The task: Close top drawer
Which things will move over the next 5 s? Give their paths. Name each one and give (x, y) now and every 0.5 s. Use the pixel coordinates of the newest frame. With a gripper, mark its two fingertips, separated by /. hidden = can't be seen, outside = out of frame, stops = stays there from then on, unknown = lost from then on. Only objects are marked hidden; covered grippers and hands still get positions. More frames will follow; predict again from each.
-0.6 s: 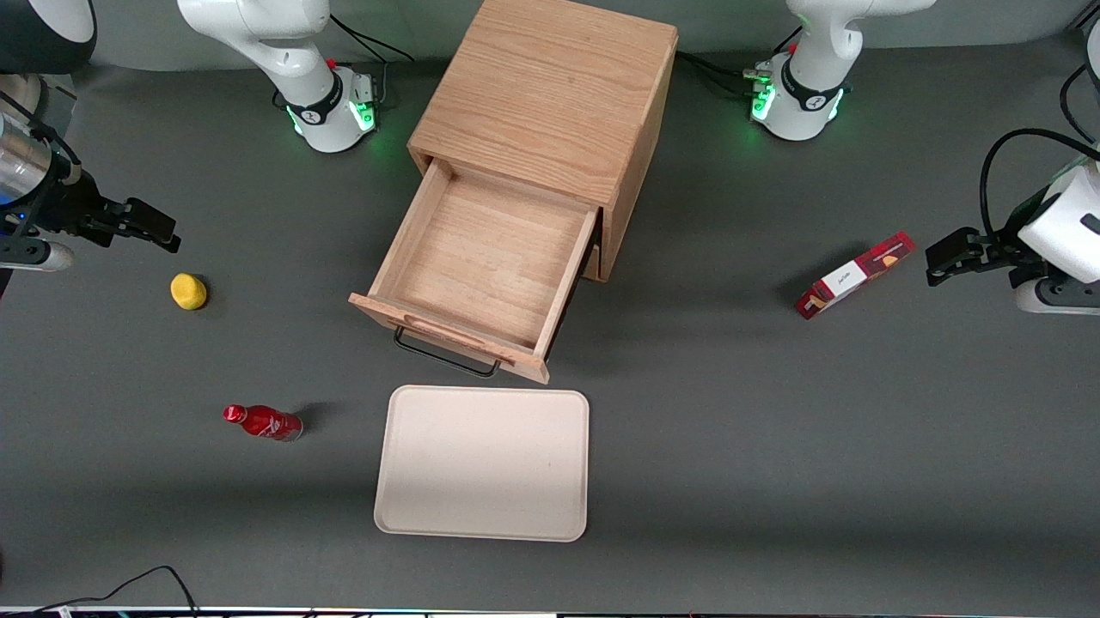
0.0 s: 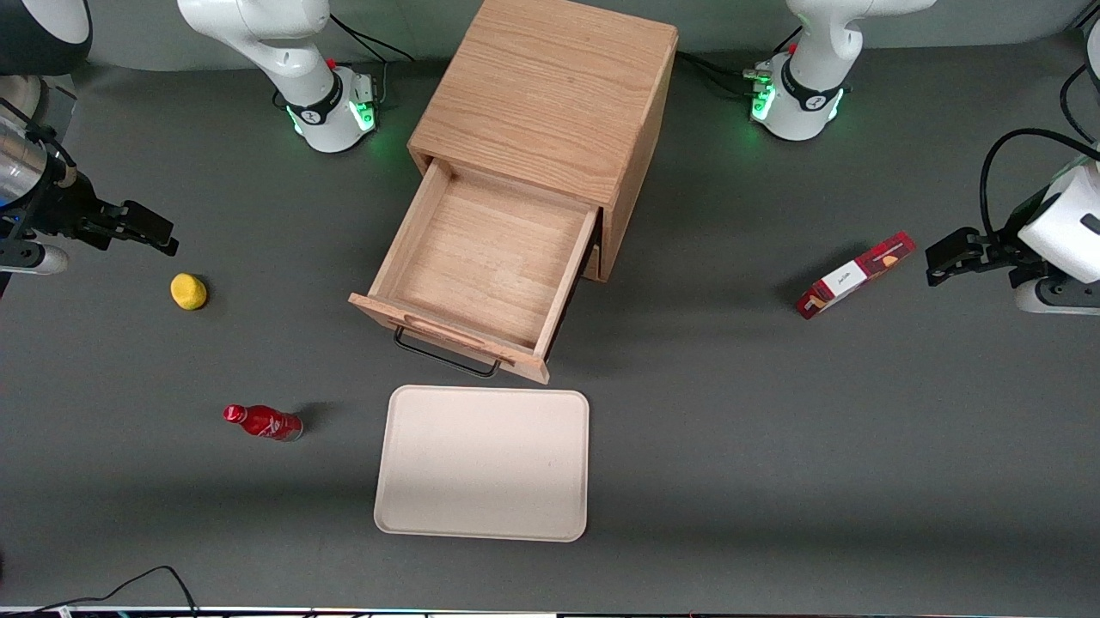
gripper: (112, 245)/(174, 250) (113, 246)/(175, 251) (113, 245)/(176, 249) (103, 244)/(168, 247) (168, 277)/(239, 266) (274, 337)/(342, 307) (331, 373)/(374, 314) (350, 371)/(384, 307) (391, 390)/(416, 334) (410, 399)/(433, 347) (419, 398)/(441, 347)

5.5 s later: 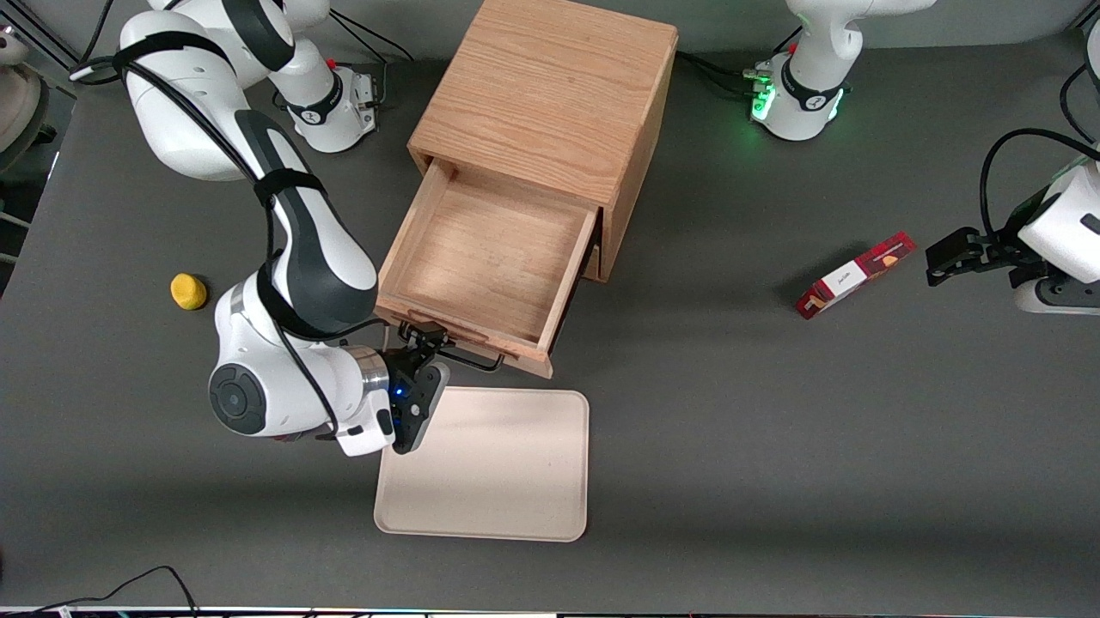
wooden top drawer: (486, 263) (497, 242) (505, 222) (514, 202) (524, 178) (533, 158) (537, 148) stops
gripper: (429, 393)/(450, 344) (443, 368)/(463, 318) (453, 346)/(474, 297) (469, 324)/(490, 276) (480, 296)/(501, 248) (491, 272)/(512, 225) (494, 262)/(516, 215) (498, 255)/(520, 207) (498, 254)/(521, 207) (500, 249)/(523, 199) (467, 226)/(501, 174)

